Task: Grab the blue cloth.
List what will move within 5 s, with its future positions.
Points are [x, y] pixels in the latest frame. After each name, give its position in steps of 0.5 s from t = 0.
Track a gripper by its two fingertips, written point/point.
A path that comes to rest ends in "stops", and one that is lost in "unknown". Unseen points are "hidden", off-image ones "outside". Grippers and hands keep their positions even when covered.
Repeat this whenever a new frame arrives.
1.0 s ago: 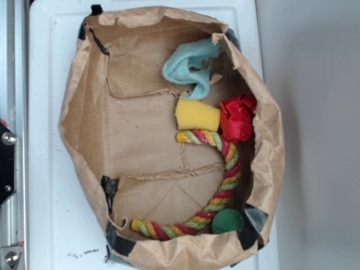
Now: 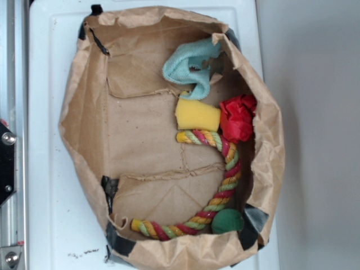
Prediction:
black robot gripper: outside outside [59, 160]/[101, 157] [93, 148]/[134, 142] [127, 135]/[168, 127] [163, 101]/[197, 80] [179, 90]/[205, 61] [181, 89]/[206, 60] [177, 86]/[202, 57] [161, 79]/[188, 53] [180, 71]/[205, 48]

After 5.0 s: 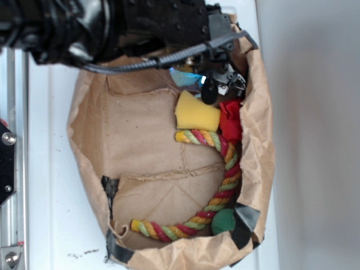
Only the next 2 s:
light blue cloth: [191, 66] [194, 70] [192, 72] [204, 85] [216, 97]
black robot gripper: [180, 71]/[205, 48] [184, 76]/[206, 57] [188, 79]/[197, 71] [194, 87]/[203, 80] [200, 96]/[210, 90]

